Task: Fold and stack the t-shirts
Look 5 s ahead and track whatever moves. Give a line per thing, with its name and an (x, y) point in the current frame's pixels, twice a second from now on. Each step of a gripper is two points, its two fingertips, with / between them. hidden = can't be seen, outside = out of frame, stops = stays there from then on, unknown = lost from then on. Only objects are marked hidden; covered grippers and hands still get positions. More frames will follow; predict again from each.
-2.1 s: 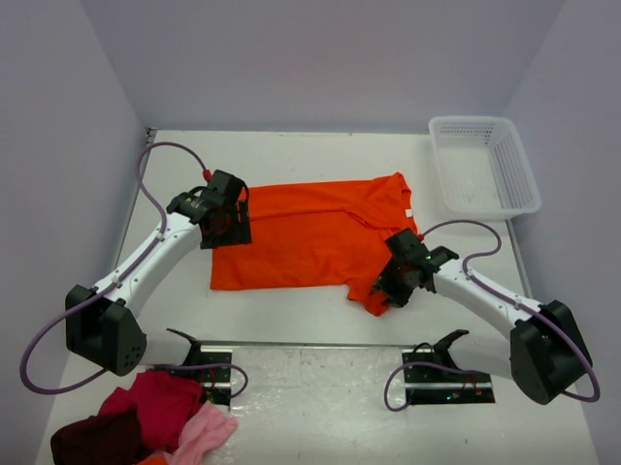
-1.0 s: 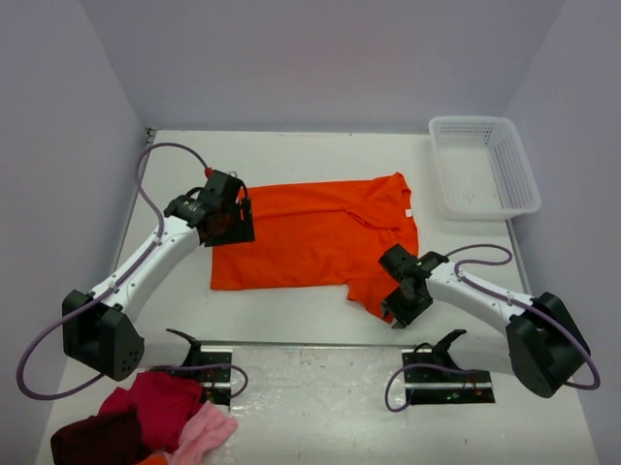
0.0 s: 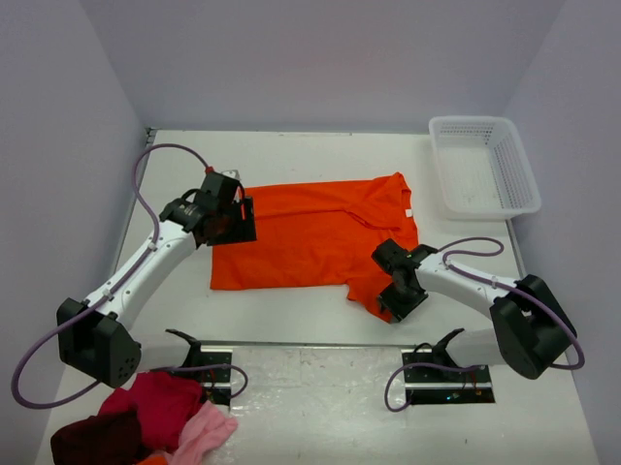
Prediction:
orange t-shirt: (318, 237) (318, 239) (317, 239) (317, 239) (317, 239) (316, 239) (314, 240) (311, 237) (309, 228) (310, 221) (310, 218)
robot's left gripper: (229, 240)/(255, 237) (230, 242)/(255, 239) (219, 259)/(249, 255) (206, 288)/(231, 277) (205, 293)/(227, 283) (202, 290)/(216, 282) (211, 283)/(211, 283) (209, 284)/(209, 284) (209, 269)/(209, 269) (209, 247)/(209, 247) (212, 234)/(212, 234)
robot's right gripper: (383, 313)/(390, 321) (382, 317)/(383, 317) (378, 313)/(378, 313) (375, 309)/(375, 309) (373, 309)/(373, 309) (374, 310)/(374, 310) (377, 310)/(377, 310) (387, 287)/(387, 287) (397, 246)/(397, 246) (406, 225)/(406, 225) (407, 214)/(407, 214)

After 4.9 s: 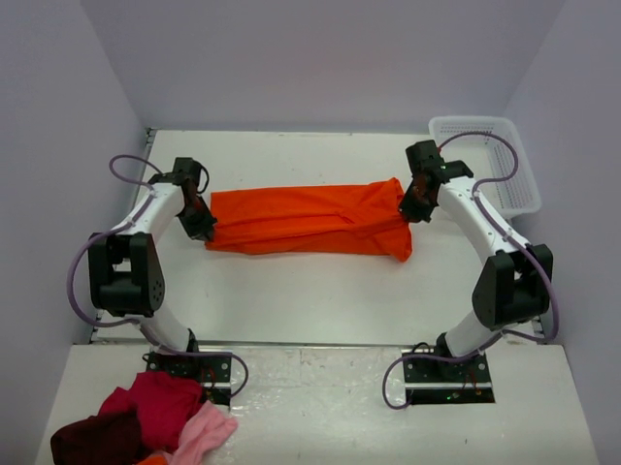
robot's left gripper: (211, 240)/(211, 240) (214, 230)/(214, 230) (211, 228)/(224, 221) (205, 210)/(223, 201) (209, 208)/(230, 198) (246, 222)/(246, 222) (248, 216)/(248, 216) (227, 197)/(227, 197) (217, 196)/(217, 196) (213, 224)/(213, 224) (220, 216)/(220, 216)
robot's right gripper: (407, 220)/(407, 220) (407, 204)/(407, 204) (404, 203)/(404, 203) (399, 189)/(400, 190) (388, 171)/(408, 179) (385, 196)/(385, 196) (370, 211)/(370, 211) (369, 212)/(369, 212) (357, 218)/(363, 219) (364, 224)/(364, 224) (375, 220)/(375, 220)

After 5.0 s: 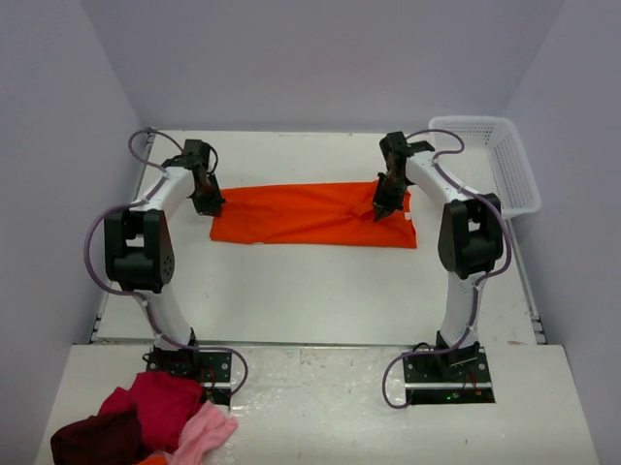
robot's left gripper: (220, 215)/(220, 215) (223, 227)/(223, 227) (223, 235)/(223, 235) (221, 254)/(221, 254) (218, 252)/(218, 252) (215, 237)/(215, 237) (218, 235)/(218, 235) (218, 242)/(218, 242) (230, 205)/(230, 205) (247, 219)/(247, 219) (245, 226)/(245, 226)
robot's right gripper: (375, 220)/(375, 220) (368, 215)/(368, 215) (361, 206)/(361, 206) (340, 175)/(340, 175) (372, 197)/(372, 197) (368, 206)/(368, 206) (358, 196)/(358, 196) (343, 185)/(343, 185) (352, 193)/(352, 193) (353, 227)/(353, 227) (352, 232)/(352, 232)

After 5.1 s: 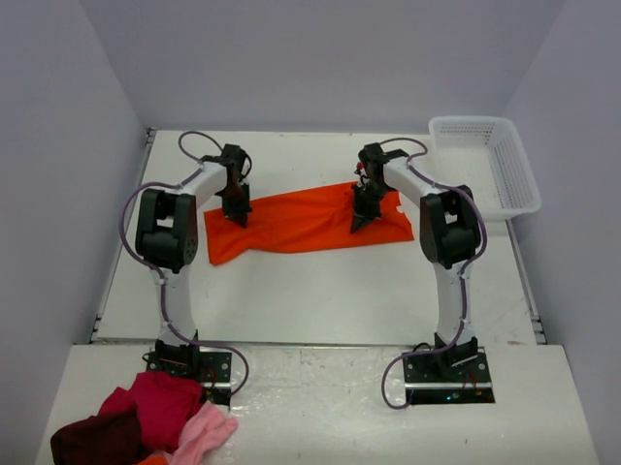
orange t-shirt: (312, 219) (309, 220) (304, 228) (308, 239) (320, 247) (320, 247) (320, 247) (317, 244) (298, 232) (285, 232) (267, 232)
robot's left gripper: (245, 226)/(245, 226) (243, 237)/(243, 237) (246, 259)/(246, 259) (273, 289)/(273, 289) (327, 269)/(327, 269) (322, 220)/(322, 220) (338, 221)/(338, 221) (341, 227)/(341, 227) (309, 206)/(309, 206) (297, 206)/(297, 206) (269, 202)/(269, 202)
robot's right gripper: (352, 232)/(352, 232) (354, 229)/(354, 229) (354, 225)/(354, 225) (362, 217)/(362, 217) (365, 193)/(365, 193) (385, 219)/(385, 219) (363, 281)/(363, 281) (355, 258)/(355, 258) (330, 291)/(330, 291) (300, 288)/(300, 288) (287, 288)/(287, 288)

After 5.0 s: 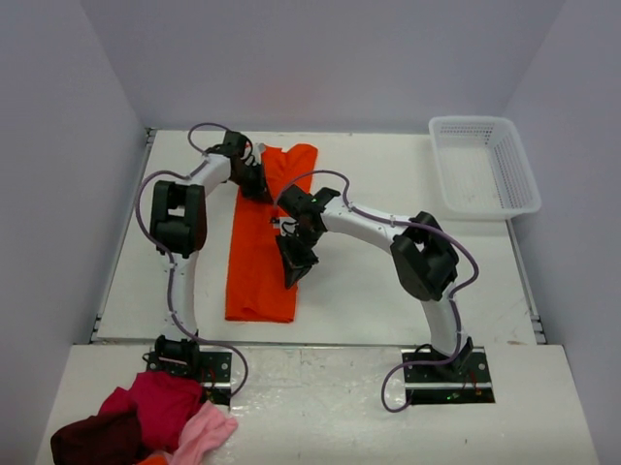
orange t-shirt: (268, 232) (253, 228) (253, 228) (260, 231) (276, 235) (291, 233) (295, 233) (297, 233) (295, 237) stops
robot's left gripper: (271, 203)/(271, 203) (256, 199)/(256, 199) (256, 199)/(256, 199) (260, 201)/(260, 201) (280, 205)/(280, 205) (296, 204)/(296, 204) (297, 204)/(297, 204) (296, 204)/(296, 204) (275, 201)/(287, 199) (274, 186)/(290, 184) (281, 198)/(281, 198)
robot's right gripper: (287, 288)/(287, 288) (285, 296)/(285, 296) (277, 294)/(277, 294) (288, 309)/(288, 309) (296, 316)/(296, 316) (313, 309)/(313, 309) (324, 308)/(324, 308) (334, 310)/(334, 310) (339, 297)/(354, 297) (346, 289)/(355, 288) (352, 295)/(352, 295)

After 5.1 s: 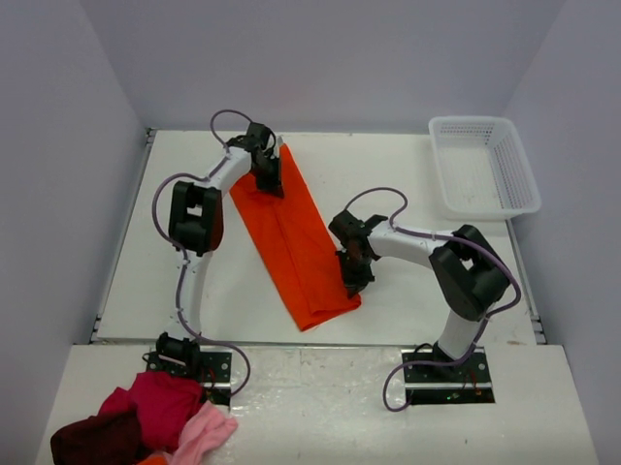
robot's left gripper: (284, 197)/(284, 197) (293, 194)/(293, 194) (293, 196)/(293, 196) (272, 146)/(276, 146) (249, 275)/(273, 270) (251, 301)/(270, 294) (254, 318)/(273, 312) (257, 319)/(277, 313) (252, 317)/(274, 311) (261, 326)/(282, 319) (270, 329)/(278, 325)
robot's right gripper: (349, 296)/(349, 296) (335, 309)/(335, 309) (331, 314)/(331, 314) (326, 297)/(348, 291) (343, 321)/(365, 320) (333, 316)/(351, 319) (332, 313)/(342, 316) (334, 318)/(337, 319) stops

